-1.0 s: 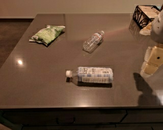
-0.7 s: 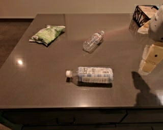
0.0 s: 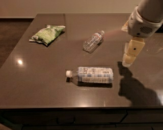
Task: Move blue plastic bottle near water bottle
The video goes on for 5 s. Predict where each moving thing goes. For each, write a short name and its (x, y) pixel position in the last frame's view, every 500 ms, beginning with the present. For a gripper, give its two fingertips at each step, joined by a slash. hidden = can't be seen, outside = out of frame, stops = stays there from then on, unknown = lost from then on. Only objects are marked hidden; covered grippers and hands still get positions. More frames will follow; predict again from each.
blue-labelled plastic bottle: (91, 75) (91, 75) (91, 75) (91, 75) (91, 75) (91, 75) (90, 73) (91, 68) (92, 61) (93, 56) (94, 53)
robot gripper: (126, 66)/(122, 30) (117, 62)/(114, 30) (112, 62)/(107, 32) (111, 69)/(104, 38) (108, 79)/(100, 45) (104, 83)/(97, 54) (101, 79)/(98, 65) (101, 73)/(99, 60) (101, 65)/(100, 54) (101, 60)/(100, 49) (102, 57)/(101, 47)

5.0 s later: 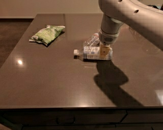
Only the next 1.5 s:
robot gripper: (102, 57)/(101, 47) (102, 57)/(101, 46) (102, 60)/(101, 42) (102, 62)/(100, 39)

